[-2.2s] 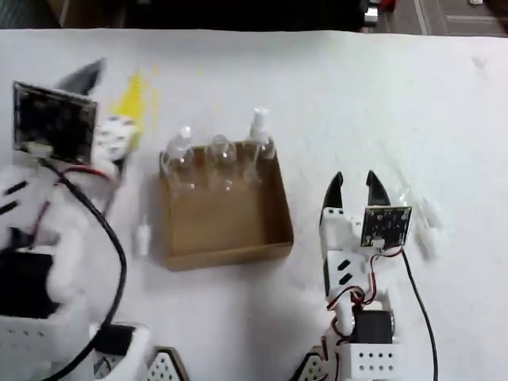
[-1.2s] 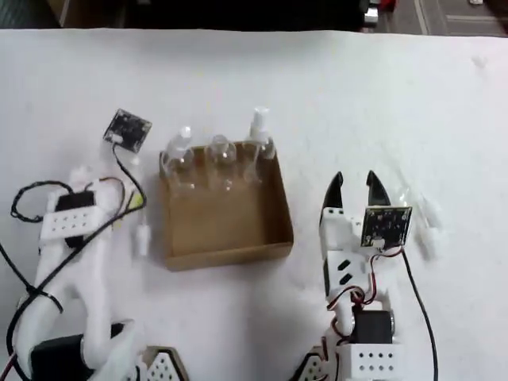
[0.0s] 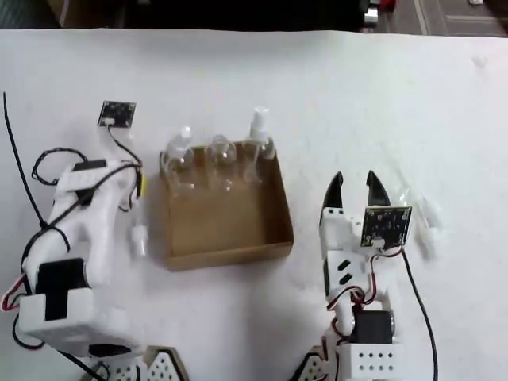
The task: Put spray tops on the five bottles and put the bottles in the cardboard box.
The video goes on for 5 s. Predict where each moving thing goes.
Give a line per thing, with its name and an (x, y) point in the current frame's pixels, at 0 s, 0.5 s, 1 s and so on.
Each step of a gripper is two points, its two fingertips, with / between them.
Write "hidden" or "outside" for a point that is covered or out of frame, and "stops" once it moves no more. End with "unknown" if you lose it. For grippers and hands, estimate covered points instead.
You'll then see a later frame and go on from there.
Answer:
white spray top with tube: (139, 229) (137, 229) (117, 231) (94, 232) (91, 219) (88, 207) (89, 208) hidden hidden hidden hidden
left gripper: (125, 197)/(143, 198) (130, 194)/(141, 194) (100, 196)/(109, 193) (66, 198)/(76, 192) (64, 191)/(79, 188) (62, 184)/(82, 183) (80, 184)/(89, 199) (90, 194)/(95, 221) (93, 208)/(99, 234) (93, 193)/(98, 212) (110, 129)/(114, 145)

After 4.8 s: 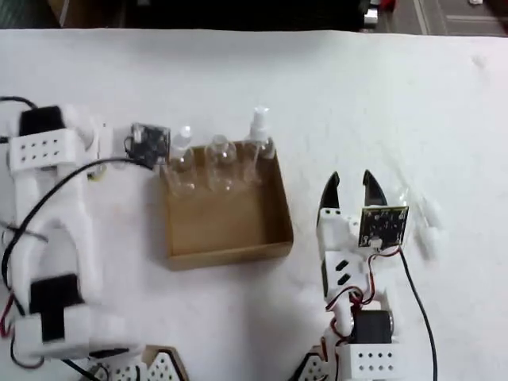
white spray top with tube: hidden hidden (191, 27) (188, 54) (194, 73) (205, 86) (215, 100) (217, 118) (219, 135) (221, 145) (222, 145)
left gripper: (92, 164)/(94, 178) (138, 75)/(144, 95) (181, 11)/(216, 14) (178, 41)/(208, 42) (184, 59)/(211, 60) (197, 70)/(221, 71) (207, 79)/(231, 83) (210, 88)/(240, 94) (213, 97)/(248, 105) (189, 117)/(226, 125) (127, 156)/(159, 158)

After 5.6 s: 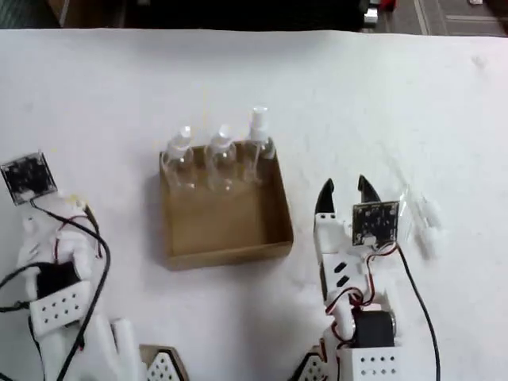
clear plastic bottle: hidden hidden (333, 222) (333, 222) (333, 222) hidden hidden hidden hidden (212, 220) (207, 209)
left gripper: (52, 203)/(78, 197) (56, 203)/(81, 197) (60, 202)/(85, 196) (62, 202)/(87, 196) (62, 202)/(87, 196) (69, 199)/(93, 194) (75, 195)/(100, 192) (80, 194)/(105, 192) (83, 194)/(107, 192) stops
right gripper: (330, 178)/(361, 175) (331, 186)/(361, 185) (332, 195)/(362, 194) (329, 202)/(358, 202) (325, 208)/(351, 208) (324, 181)/(347, 181) (322, 155)/(343, 155) (302, 151)/(320, 149) (253, 180)/(267, 173) (204, 209)/(215, 197) (186, 198)/(198, 187)

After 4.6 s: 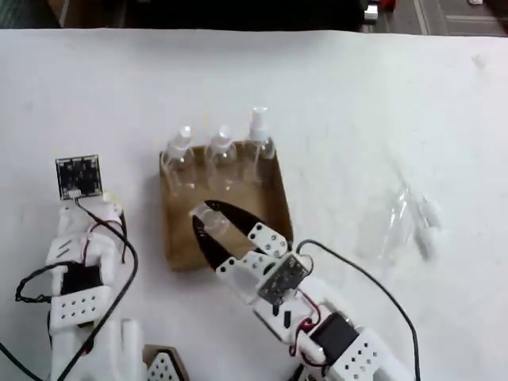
clear plastic bottle: (212, 220) (208, 206) (213, 196) (213, 198) (213, 201) stops
clear plastic bottle: (396, 224) (396, 224) (396, 224) (396, 224) (396, 224) hidden hidden (396, 224) (396, 222) (398, 215) (394, 207)
right gripper: (194, 215)/(205, 202) (188, 194)/(199, 183) (193, 179)/(205, 170) (192, 179)/(210, 166) (213, 176)/(239, 159) (320, 145)/(348, 141) (406, 133)/(434, 139) (401, 184)/(429, 191) (395, 196)/(421, 202) (397, 183)/(420, 189) (392, 171)/(412, 175)

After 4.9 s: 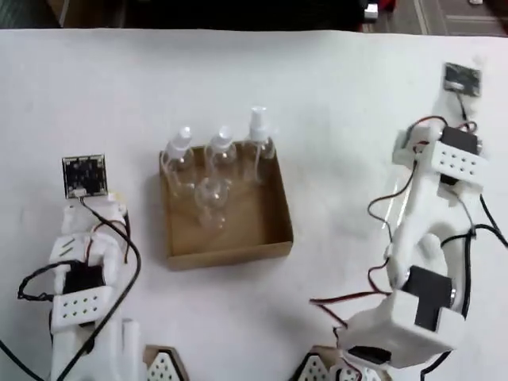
clear plastic bottle: (400, 209) (372, 199) (344, 190) (317, 181) (279, 185) (263, 194) (259, 202) (256, 207) (257, 205) (259, 207) (261, 210)
right gripper: (399, 172)/(419, 178) (364, 164)/(384, 165) (328, 156)/(348, 152) (292, 148)/(313, 140) (258, 158)/(275, 150) (242, 171)/(258, 161) (237, 179)/(253, 169) (233, 186)/(249, 176) (236, 182)/(252, 173) (238, 184)/(254, 175) (240, 189)/(255, 179)

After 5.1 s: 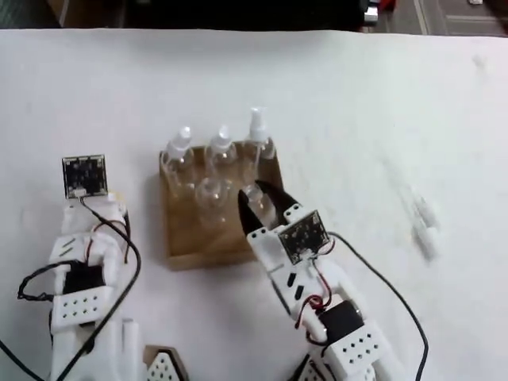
clear plastic bottle: (261, 210) (265, 214) (268, 217) (271, 220) (272, 221) stops
left gripper: (91, 193)/(116, 192) (91, 193)/(116, 192) (91, 193)/(116, 192) (91, 193)/(116, 192) (99, 195)/(123, 196) (106, 198)/(130, 199) (113, 200)/(136, 202) stops
right gripper: (240, 190)/(256, 180) (250, 186)/(268, 175) (260, 183)/(280, 170) (270, 179)/(293, 164) (333, 158)/(353, 154) (395, 137)/(413, 144) (458, 115)/(473, 134) (450, 144)/(468, 161) (442, 174)/(462, 188) (433, 199)/(455, 211) (425, 208)/(443, 219)

